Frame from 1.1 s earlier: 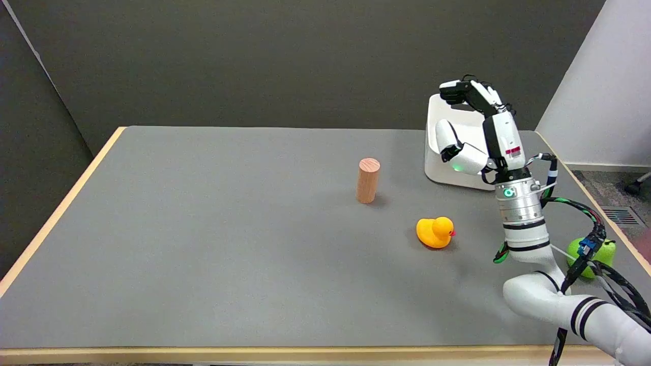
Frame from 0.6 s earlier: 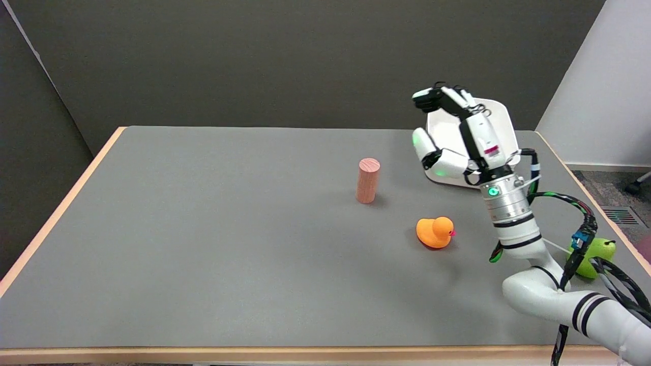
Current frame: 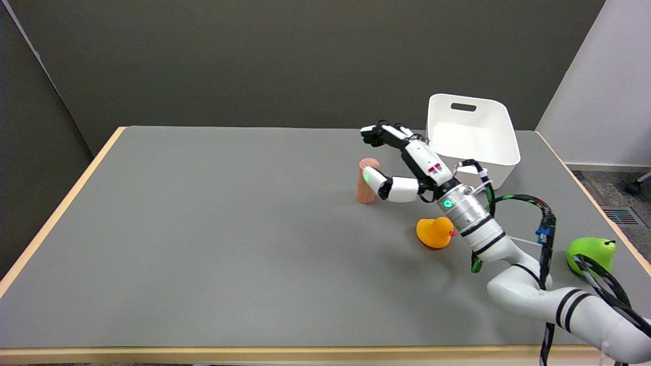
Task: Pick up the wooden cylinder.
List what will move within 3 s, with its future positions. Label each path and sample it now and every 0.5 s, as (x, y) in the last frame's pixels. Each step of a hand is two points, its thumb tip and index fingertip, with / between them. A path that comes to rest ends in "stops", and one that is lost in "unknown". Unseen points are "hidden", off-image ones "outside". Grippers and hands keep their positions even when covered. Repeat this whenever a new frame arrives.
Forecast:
white robot hand: (366, 169)/(361, 130) (359, 167)/(355, 131) (360, 176)/(357, 144) (360, 181)/(358, 151) (357, 183)/(357, 161) (350, 188)/(358, 163) (347, 184)/(356, 157)

